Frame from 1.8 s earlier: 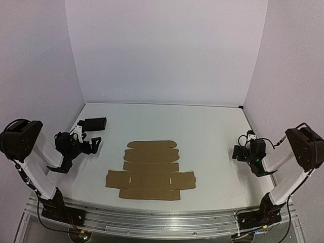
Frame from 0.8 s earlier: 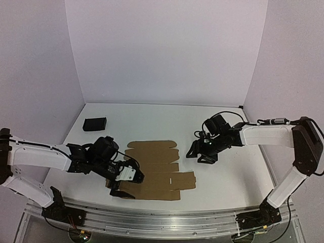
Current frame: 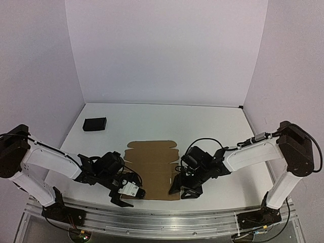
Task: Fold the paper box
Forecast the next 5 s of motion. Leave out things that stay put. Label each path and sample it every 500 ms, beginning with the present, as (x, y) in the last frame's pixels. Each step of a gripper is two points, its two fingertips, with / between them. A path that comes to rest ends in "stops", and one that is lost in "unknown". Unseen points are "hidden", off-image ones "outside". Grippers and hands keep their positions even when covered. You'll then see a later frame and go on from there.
brown cardboard box blank: (151, 171) (147, 170) (144, 168) (143, 166) (143, 168) (143, 171) (139, 174) (140, 172) (140, 170) (140, 171) (140, 173)
robot's left gripper: (141, 186)/(132, 206) (143, 186)/(135, 205) (143, 185)/(136, 202) (142, 184)/(137, 193) (139, 188)/(139, 188) (136, 197)/(136, 197) (135, 192)/(135, 192) (136, 192)/(136, 193) (137, 186)/(136, 189) (136, 191)/(136, 191) (135, 193)/(135, 193)
robot's right gripper: (170, 193)/(181, 198) (172, 196)/(173, 197) (168, 194)/(168, 194) (164, 192)/(164, 192) (165, 191)/(165, 192) (182, 174)/(196, 183) (180, 188)/(194, 195) (172, 189)/(173, 189) (169, 186)/(170, 186) (169, 176)/(180, 181) (167, 177)/(177, 178)

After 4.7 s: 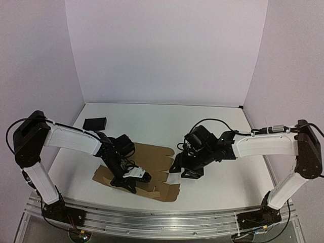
brown cardboard box blank: (140, 173) (140, 173) (140, 173) (140, 176) (141, 178) (142, 181) (142, 179) (144, 179) (145, 169) (142, 165) (139, 172)
robot's left gripper: (136, 192)/(136, 192) (135, 193)/(135, 193) (135, 194)/(135, 194) (133, 193)/(133, 193) (138, 181)/(133, 190) (140, 137)/(135, 154) (138, 141)/(138, 152) (137, 150)/(137, 151) (141, 139)/(141, 139) (138, 141)/(138, 142) (134, 146)/(134, 146)
robot's right gripper: (170, 172)/(181, 177) (167, 176)/(175, 178) (162, 176)/(164, 177) (161, 176)/(161, 176) (165, 174)/(165, 174) (166, 175)/(166, 174) (165, 173)/(166, 172) (168, 173)/(168, 173) (165, 167)/(170, 164) (157, 167)/(175, 159) (186, 176)/(196, 179)

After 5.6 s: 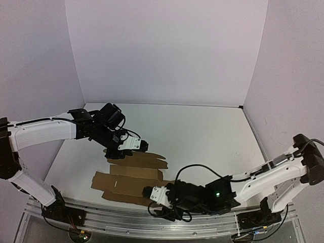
brown cardboard box blank: (136, 180) (136, 177) (137, 173) (137, 179) (136, 186) (137, 182) (138, 180) (143, 173) (154, 163) (161, 165) (164, 168)
robot's left gripper: (131, 154)/(131, 155) (131, 155)/(131, 155) (131, 157)/(131, 157) (133, 158)/(133, 158) (132, 160)/(132, 160) (137, 153)/(137, 154) (137, 154)/(137, 154) (137, 136)/(129, 155) (128, 171)/(116, 188) (134, 174)/(128, 188) (134, 179)/(134, 179)
robot's right gripper: (156, 210)/(161, 192) (156, 206)/(155, 195) (156, 191)/(156, 190) (158, 183)/(159, 181) (156, 187)/(158, 182) (158, 170)/(168, 152) (156, 160)/(160, 155) (165, 155)/(165, 154) (185, 158)/(185, 158) (194, 171)/(195, 171) (195, 175)/(197, 176)

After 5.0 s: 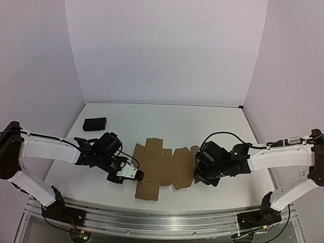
brown cardboard box blank: (164, 168) (164, 179) (166, 181) (167, 181) (166, 179) (164, 176) (163, 173) (163, 172) (166, 170) (170, 172) (174, 171)
robot's left gripper: (134, 179)/(134, 179) (132, 188)/(132, 189) (132, 189)/(132, 189) (132, 189)/(132, 189) (137, 175)/(132, 188) (120, 164)/(129, 165) (132, 168)/(138, 167) (134, 166)/(139, 168) (138, 165)/(142, 166) (137, 171)/(142, 172) (137, 171)/(141, 172)
robot's right gripper: (194, 175)/(198, 178) (180, 171)/(195, 159) (144, 213)/(145, 186) (139, 220)/(139, 202) (143, 204)/(143, 204) (146, 201)/(146, 201) (143, 195)/(143, 195) (139, 192)/(139, 192) (140, 187)/(140, 187) (142, 180)/(142, 179) (144, 178)/(145, 177)

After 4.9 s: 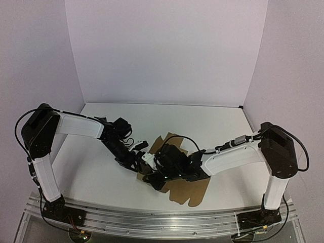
brown cardboard box blank: (174, 171) (179, 173) (182, 176) (181, 180) (182, 181) (183, 182) (177, 183) (173, 178) (170, 177) (161, 168) (156, 163)
robot's left gripper: (137, 171)/(141, 172) (137, 169)/(141, 172) (131, 163)/(130, 173) (133, 168)/(129, 178) (136, 176)/(135, 180) (141, 176)/(140, 176) (137, 152)/(139, 161) (136, 166)/(141, 167) (140, 165)/(140, 165) (131, 161)/(131, 161) (127, 158)/(127, 158)
robot's right gripper: (144, 179)/(145, 178) (145, 176)/(146, 175) (149, 180)/(149, 180) (148, 182)/(148, 182) (148, 182)/(148, 182) (148, 183)/(148, 183) (148, 190)/(148, 189) (147, 187)/(147, 187) (139, 183)/(139, 183) (129, 178)/(130, 178) (130, 169)/(130, 169)

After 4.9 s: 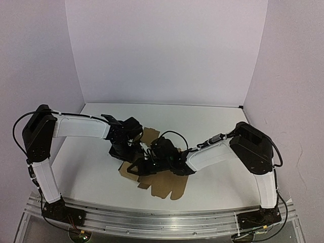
robot's left gripper: (127, 159)/(127, 160) (128, 159)/(128, 159) (127, 159)/(127, 159) (127, 158)/(128, 158) (124, 157)/(128, 158) (130, 143)/(137, 149) (128, 171)/(124, 188) (130, 172)/(128, 181) stops
robot's right gripper: (129, 170)/(129, 170) (129, 168)/(130, 169) (134, 168)/(139, 174) (137, 171)/(139, 173) (138, 173)/(138, 174) (138, 173)/(138, 174) (138, 173)/(138, 174) (137, 172)/(138, 174) (140, 169)/(144, 174) (165, 160)/(179, 166) (182, 175)/(195, 181)

